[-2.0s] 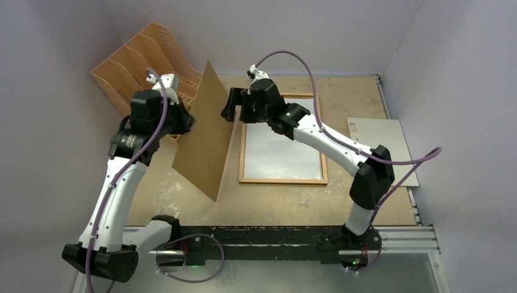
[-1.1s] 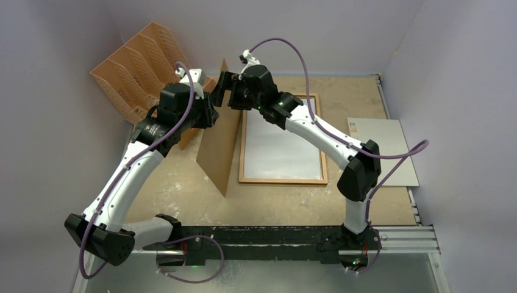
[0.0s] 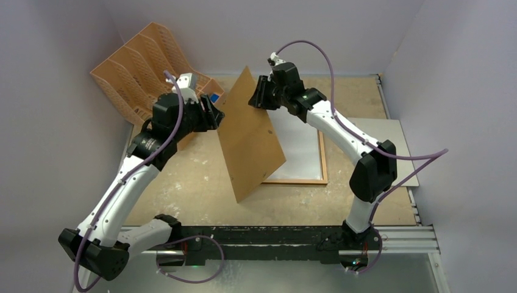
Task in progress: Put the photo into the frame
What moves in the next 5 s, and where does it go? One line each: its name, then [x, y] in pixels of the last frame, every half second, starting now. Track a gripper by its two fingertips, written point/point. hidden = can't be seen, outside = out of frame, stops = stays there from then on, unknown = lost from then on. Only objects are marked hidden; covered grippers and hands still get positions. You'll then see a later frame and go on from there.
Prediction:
brown backing board: [247, 136] [244, 144] [239, 150] [246, 144] [270, 126] [292, 122] [290, 128] [287, 130] [284, 133] stops
robot's left gripper: [211, 114]/[223, 114] [209, 134]/[221, 132] [206, 156]/[217, 152] [204, 151]/[215, 146] [208, 142]/[222, 137] [219, 147]/[232, 143] [230, 145]/[240, 142] [231, 148]/[238, 146] [232, 148]/[238, 147] [232, 148]/[238, 147] [226, 151]/[233, 149]
robot's right gripper: [249, 103]/[256, 103] [250, 113]/[254, 113] [248, 125]/[253, 125] [254, 125]/[254, 125] [293, 101]/[293, 101] [316, 103]/[316, 103] [314, 109]/[314, 109] [311, 113]/[311, 113] [306, 116]/[306, 116] [305, 116]/[306, 118] [299, 119]/[307, 127]

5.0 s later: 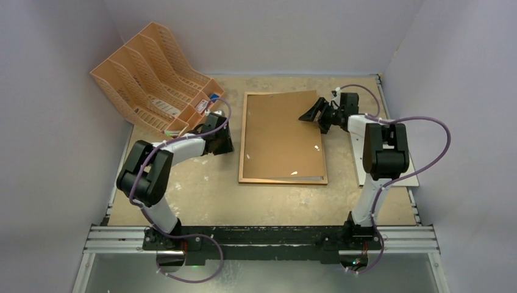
brown backing board: [283, 135] [282, 135] [282, 136] [282, 137] [282, 137] [280, 137] [273, 141] [268, 148] stops
wooden picture frame: [282, 138] [282, 138] [282, 138] [282, 138] [282, 138] [280, 138] [273, 142] [268, 149] stops
robot's left gripper: [226, 151]/[233, 149] [223, 148]/[232, 146] [220, 153]/[229, 151] [225, 153]/[237, 151] [233, 157]/[243, 154] [239, 148]/[244, 147] [232, 158]/[236, 158] [224, 168]/[232, 166] stops
robot's right gripper: [299, 119]/[307, 127] [296, 120]/[309, 128] [300, 118]/[316, 125] [310, 116]/[328, 123] [308, 130]/[326, 139] [305, 137]/[321, 144] [298, 143]/[313, 148] [299, 135]/[316, 140] [270, 150]/[275, 150] [246, 173]/[249, 173] [237, 172]/[239, 172]

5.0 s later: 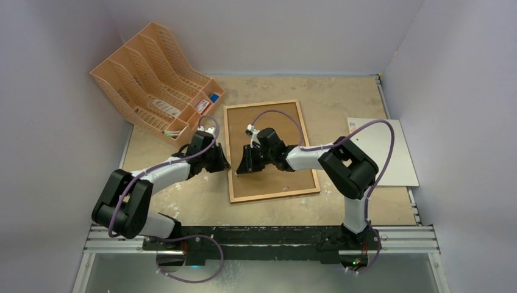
robot's right gripper: [237, 172]/[240, 172] [234, 173]/[235, 173] [233, 174]/[235, 173] [230, 176]/[232, 176] [234, 174]/[238, 173] [234, 173]/[239, 173] [232, 172]/[237, 172] [231, 172]/[236, 172] [239, 166]/[245, 166] [243, 143]/[249, 144] [232, 136]/[238, 137]

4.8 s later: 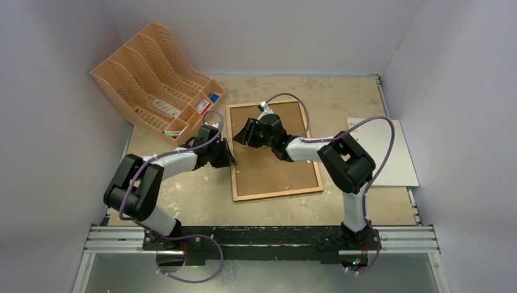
robot's right gripper: [235, 138]/[241, 139] [231, 130]/[238, 131] [229, 124]/[235, 125] [227, 127]/[232, 127] [227, 126]/[232, 126] [230, 125]/[235, 124] [228, 127]/[233, 125] [228, 128]/[232, 126] [228, 130]/[233, 128] [228, 130]/[232, 128] [247, 113]/[254, 115]

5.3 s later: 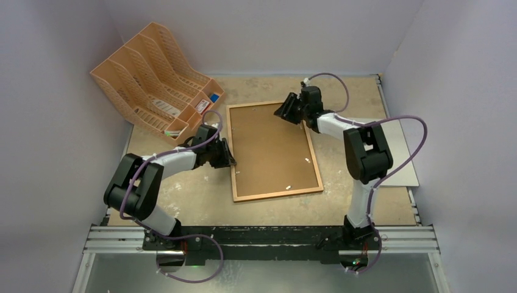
robot's left gripper: [231, 164]/[235, 163] [231, 164]/[235, 163] [231, 165]/[235, 163] [231, 165]/[235, 163] [231, 165]/[235, 163] [231, 165]/[235, 163] [231, 164]/[235, 163] [225, 163]/[234, 161] stops
robot's right gripper: [274, 114]/[281, 117] [266, 116]/[272, 120] [254, 111]/[259, 115] [252, 106]/[257, 110] [251, 105]/[256, 109] [252, 103]/[256, 107] [251, 105]/[256, 109] [272, 91]/[283, 95] [298, 121]/[316, 126] [299, 127]/[313, 128] [301, 126]/[308, 126]

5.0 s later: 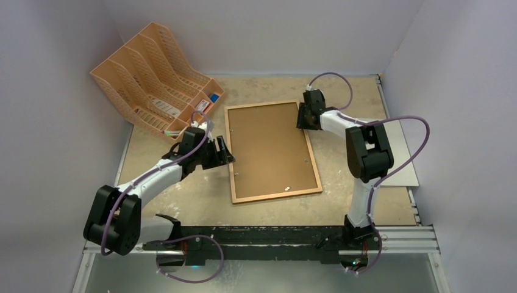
robot's left gripper: [221, 163]/[234, 159] [221, 163]/[234, 160] [221, 163]/[234, 160] [221, 166]/[234, 163] [223, 173]/[235, 169] [224, 173]/[235, 169] stops
robot's right gripper: [301, 126]/[308, 126] [302, 126]/[307, 126] [299, 123]/[313, 126] [306, 130]/[321, 135] [307, 161]/[321, 166] [304, 159]/[317, 162] [309, 159]/[314, 160] [310, 159]/[314, 160] [307, 161]/[316, 164] [307, 162]/[318, 166] [304, 167]/[315, 170]

